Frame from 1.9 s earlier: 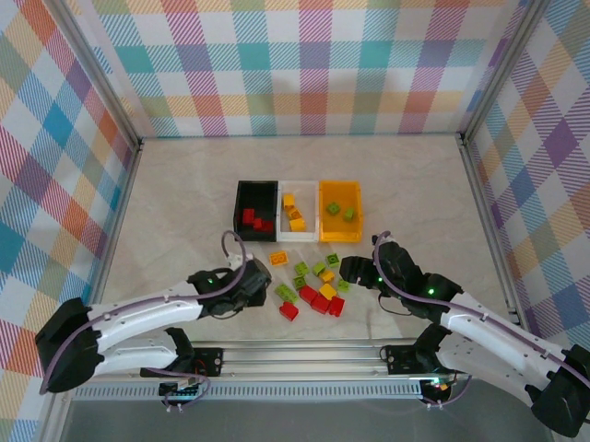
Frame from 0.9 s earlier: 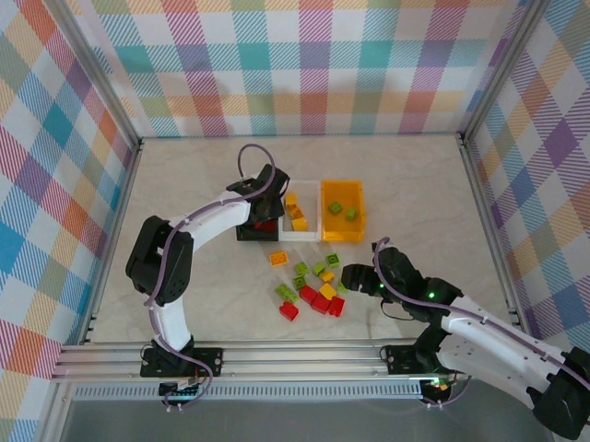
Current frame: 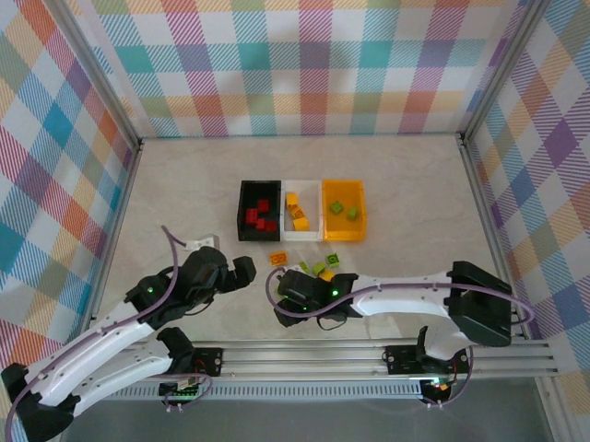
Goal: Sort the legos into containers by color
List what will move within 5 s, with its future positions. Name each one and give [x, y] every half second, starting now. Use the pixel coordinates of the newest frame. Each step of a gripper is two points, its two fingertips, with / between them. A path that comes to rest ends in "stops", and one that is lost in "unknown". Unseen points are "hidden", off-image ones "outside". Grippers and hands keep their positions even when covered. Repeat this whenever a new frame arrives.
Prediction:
red lego brick: hidden hidden hidden hidden [337, 219] hidden [350, 223] stops
robot's left gripper: [217, 274]/[249, 265] [210, 280]/[242, 270] [213, 277]/[245, 267] [240, 281]/[272, 276] [262, 279]/[294, 281] [296, 282]/[316, 289] [297, 285]/[310, 288] [280, 284]/[305, 292] [281, 289]/[303, 297] [286, 292]/[299, 297] [309, 255]/[322, 259]
robot's right gripper: [281, 311]/[300, 301] [282, 314]/[296, 306] [291, 296]/[301, 292] [328, 220]/[338, 222] [322, 199]/[342, 205] [348, 229]/[369, 236] [356, 240]/[376, 247] [359, 245]/[379, 252] [362, 245]/[382, 252] [364, 246]/[385, 253] [366, 253]/[386, 261]

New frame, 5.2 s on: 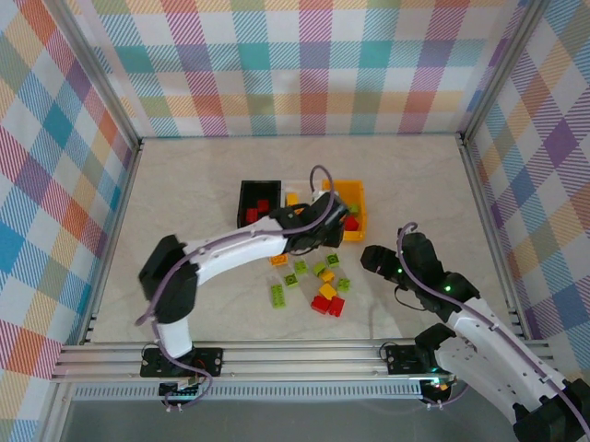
robot's left gripper: [323, 228]/[335, 230] [323, 227]/[335, 229] [288, 274]/[312, 279] [258, 280]/[291, 286] [233, 282]/[266, 282] [228, 283]/[260, 282] [224, 284]/[255, 283] stops
robot's right gripper: [366, 254]/[386, 262] [367, 255]/[388, 263] [368, 259]/[388, 267] [365, 268]/[387, 275] [350, 240]/[368, 243] [337, 219]/[351, 219] [341, 219]/[356, 217] [345, 222]/[359, 219] [337, 221]/[351, 219] [335, 212]/[353, 209] [337, 215]/[351, 213]

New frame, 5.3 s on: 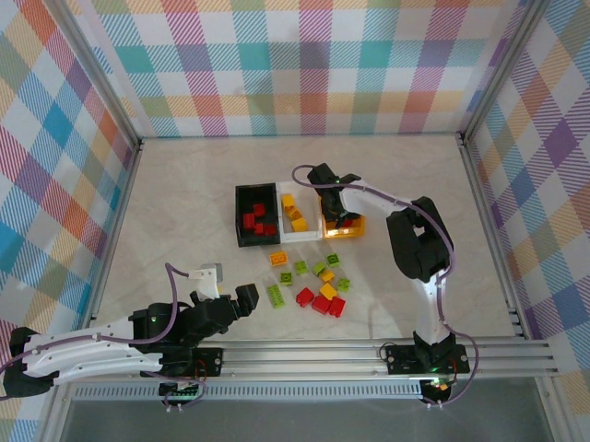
red lego brick: [345, 220] hidden hidden hidden hidden [252, 205] stops
red lego brick: [336, 307] [336, 307] [336, 307] [336, 307] [336, 307] [336, 307] hidden hidden hidden hidden [260, 215]
robot's right gripper: [337, 215]/[351, 213] [338, 215]/[348, 213] [337, 207]/[346, 206] [259, 207]/[267, 205] [258, 217]/[281, 213] [324, 301]/[350, 297] [348, 307]/[370, 310] [339, 303]/[361, 302] [340, 300]/[350, 300] [269, 240]/[279, 238] [248, 203]/[267, 203]

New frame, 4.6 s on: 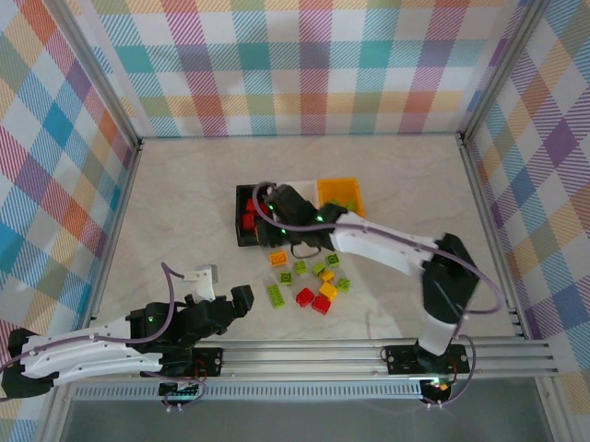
orange lego brick: [278, 258] [278, 258] [278, 258] hidden hidden hidden hidden [305, 215] stops
robot's left gripper: [215, 291]/[247, 287] [217, 293]/[250, 290] [252, 271]/[287, 274] [262, 259]/[290, 259] [272, 254]/[288, 254] [284, 240]/[299, 239] [288, 210]/[310, 208] [290, 223]/[324, 222] [247, 274]/[279, 272] [231, 282]/[263, 277] [230, 281]/[262, 277]
robot's right gripper: [263, 233]/[273, 231] [248, 201]/[269, 201] [301, 230]/[326, 230] [334, 249]/[360, 250] [341, 248]/[367, 249] [344, 255]/[370, 258] [343, 263]/[370, 266] [340, 278]/[366, 282] [324, 258]/[347, 261] [330, 259]/[345, 261] [338, 252]/[348, 253]

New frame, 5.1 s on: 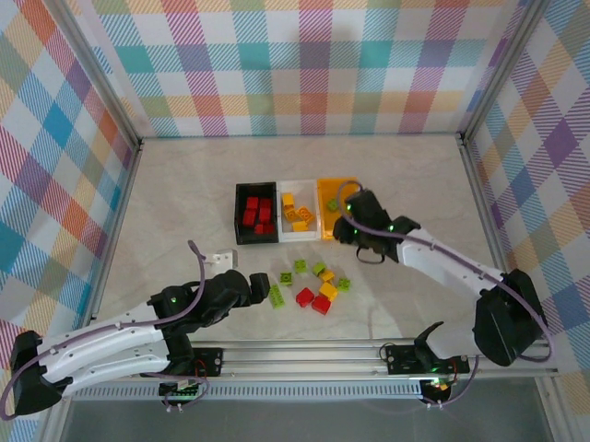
small green lego brick: [319, 269] [319, 269] [319, 269] hidden hidden [333, 220] stops
robot's right gripper: [339, 230]/[349, 231] [327, 211]/[350, 217] [309, 267]/[335, 264] [310, 270]/[324, 266] [318, 246]/[328, 245] [325, 209]/[348, 211] [341, 282]/[364, 283] [339, 284]/[361, 287] [347, 283]/[355, 284] [341, 269]/[364, 271] [343, 274]/[353, 274]

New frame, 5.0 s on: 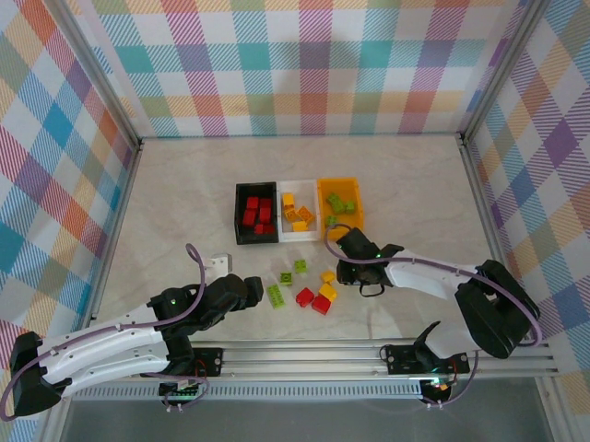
red lego brick: [321, 304] [321, 304] [321, 304] [321, 304] [321, 304] [321, 304] [321, 304] [322, 305] [328, 305] [333, 306] [336, 308]
small green lego brick: [301, 267] hidden hidden hidden [301, 267] hidden hidden [328, 208] stops
robot's left gripper: [222, 286]/[255, 282] [222, 286]/[255, 282] [221, 286]/[254, 281] [219, 286]/[251, 281] [216, 288]/[249, 283] [222, 284]/[256, 282] [249, 277]/[282, 282] [288, 285]/[314, 297] [299, 289]/[317, 299] [291, 289]/[312, 300] [300, 295]/[311, 301]
robot's right gripper: [343, 274]/[352, 274] [339, 211]/[349, 213] [314, 237]/[338, 236] [294, 269]/[317, 265] [296, 264]/[308, 262] [314, 235]/[323, 235] [323, 202]/[343, 206] [340, 231]/[363, 236] [347, 233]/[371, 238] [350, 238]/[375, 244] [353, 237]/[378, 244]

